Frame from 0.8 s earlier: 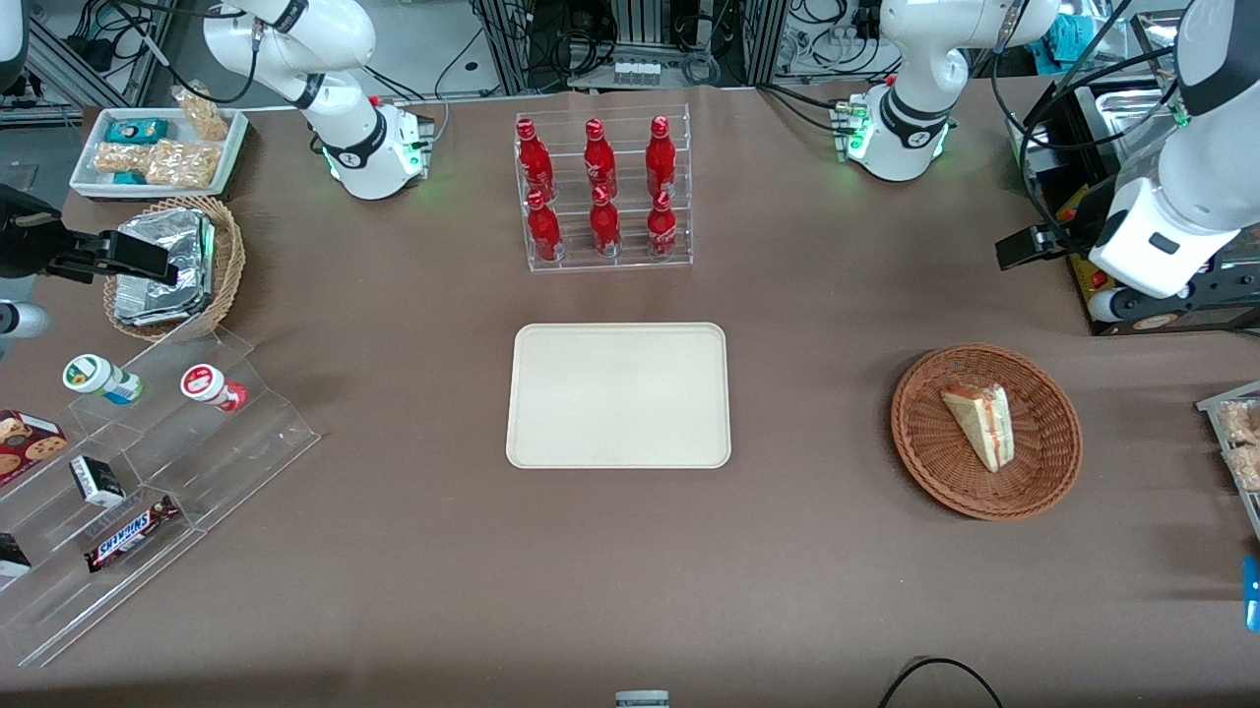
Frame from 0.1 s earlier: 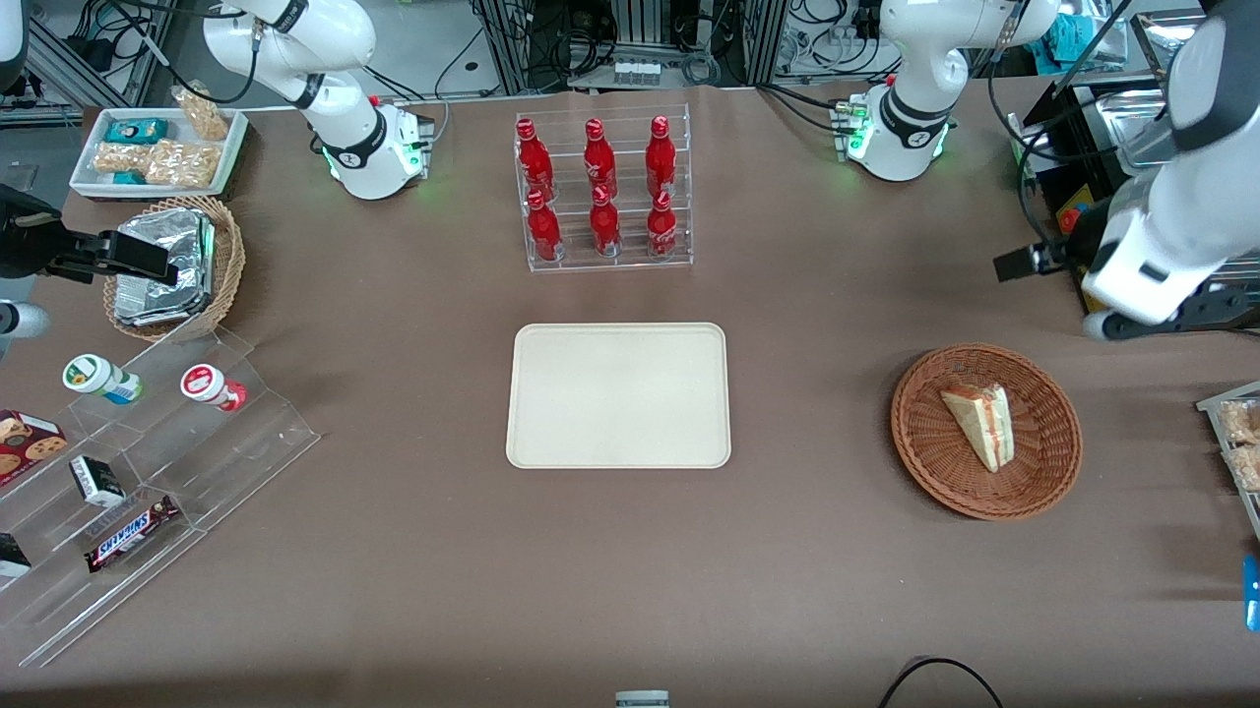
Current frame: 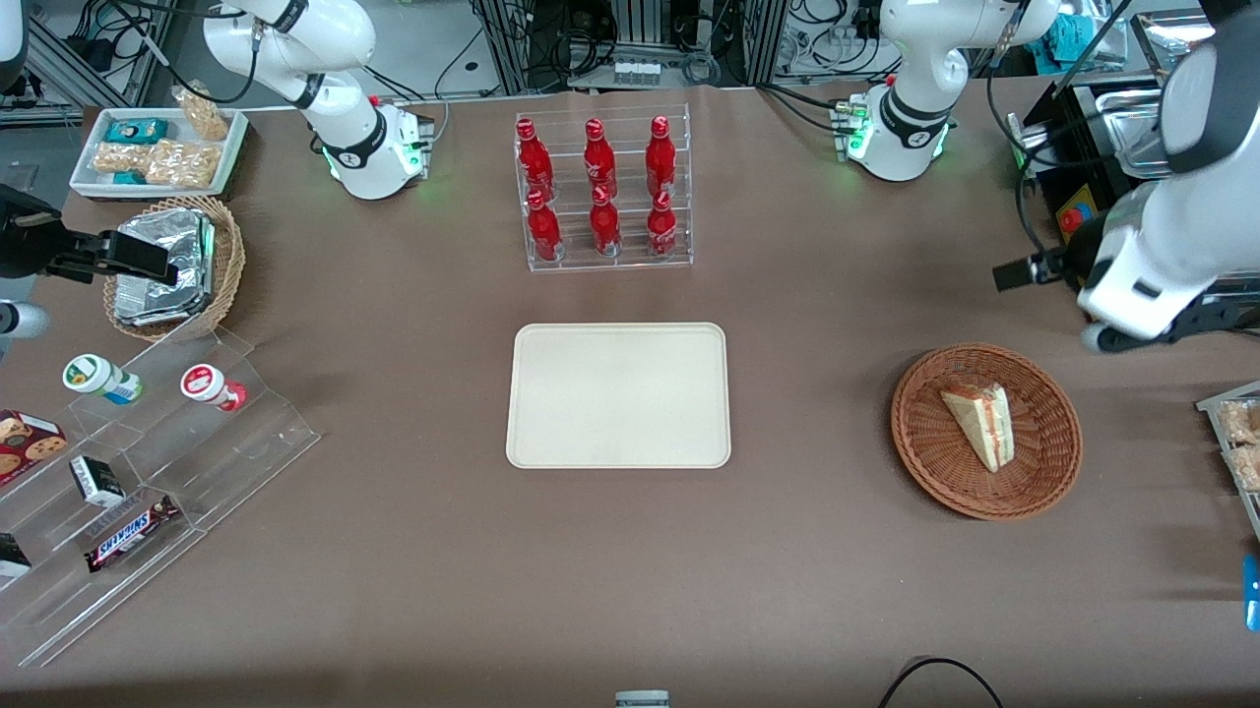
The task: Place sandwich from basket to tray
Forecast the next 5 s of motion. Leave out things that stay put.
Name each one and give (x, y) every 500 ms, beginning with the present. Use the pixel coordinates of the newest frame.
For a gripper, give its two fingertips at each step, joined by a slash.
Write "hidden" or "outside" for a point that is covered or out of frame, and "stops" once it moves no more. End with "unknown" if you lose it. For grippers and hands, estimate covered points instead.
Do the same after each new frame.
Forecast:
triangular sandwich: (982, 423) (982, 423) (982, 423) (982, 423) (982, 423) (963, 425) (813, 410) (711, 397) (672, 386) (632, 375) (626, 374)
gripper: (1002, 282)/(1075, 263) (975, 366)/(1035, 345) (965, 405)/(1015, 383) (958, 414)/(1005, 392) (968, 417)/(993, 404) (953, 412)/(964, 407) (824, 401)/(833, 399) (660, 362)/(669, 361) (620, 359)/(638, 356) (608, 375)/(659, 366) (718, 354)/(781, 342)

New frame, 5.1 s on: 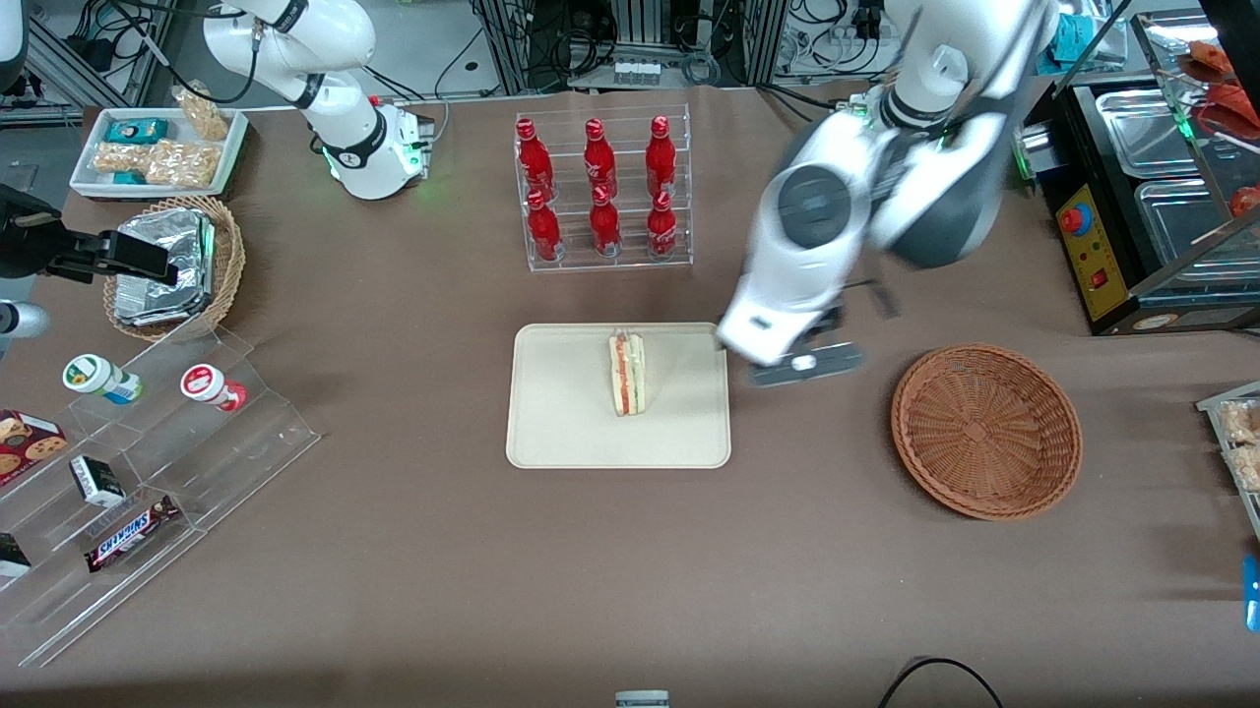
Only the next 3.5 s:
gripper: (745, 347)/(809, 335) (953, 281)/(1028, 274) (1056, 234)/(1137, 230) (1052, 219)/(1133, 210) (1061, 219)/(1142, 207) (1061, 235)/(1138, 216) (1059, 235)/(1137, 215) (1048, 237)/(1126, 219)

